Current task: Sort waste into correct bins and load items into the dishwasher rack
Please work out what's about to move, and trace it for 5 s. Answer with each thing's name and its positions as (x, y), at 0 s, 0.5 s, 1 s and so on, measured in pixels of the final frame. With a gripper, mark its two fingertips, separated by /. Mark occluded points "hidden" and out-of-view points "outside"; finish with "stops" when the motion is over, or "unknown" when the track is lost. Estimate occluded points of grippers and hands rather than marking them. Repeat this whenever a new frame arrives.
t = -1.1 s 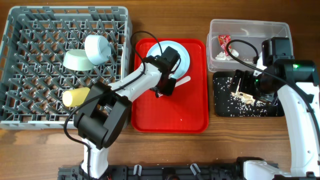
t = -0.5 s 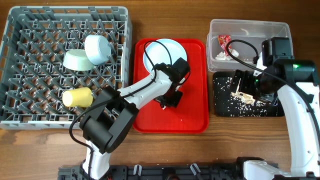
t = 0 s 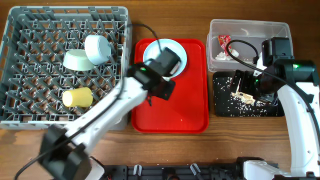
light blue plate: (165, 58) (165, 58) (165, 58) (165, 60) (158, 70) (145, 48) (118, 50) (121, 55) stops
white plastic fork: (161, 87) hidden hidden (117, 60) (117, 60) (117, 60) (117, 60) hidden hidden hidden hidden
robot's left gripper: (163, 89)/(163, 89) (115, 74)/(121, 74) (144, 57)/(160, 60) (169, 76)/(178, 82) (175, 87)/(175, 87) (150, 51)/(150, 51) (120, 44)/(120, 44) (99, 52)/(117, 47) (82, 99)/(109, 90) (81, 119)/(109, 117) (81, 120)/(109, 118)
robot's right gripper: (231, 88)/(257, 97) (231, 88)/(257, 97) (231, 88)/(257, 97) (231, 88)/(257, 97) (231, 88)/(257, 97) (231, 88)/(257, 97) (231, 88)/(258, 97) (224, 78)/(249, 85) (215, 77)/(240, 80) (231, 92)/(259, 94) (232, 90)/(260, 88)

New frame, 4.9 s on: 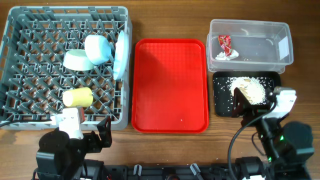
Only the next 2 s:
robot's left gripper: (81, 120)/(109, 118) (81, 120)/(109, 118) (81, 120)/(109, 118) (86, 101)/(112, 100) (92, 95)/(117, 97)
robot's right gripper: (235, 89)/(264, 90) (220, 94)/(246, 90) stops

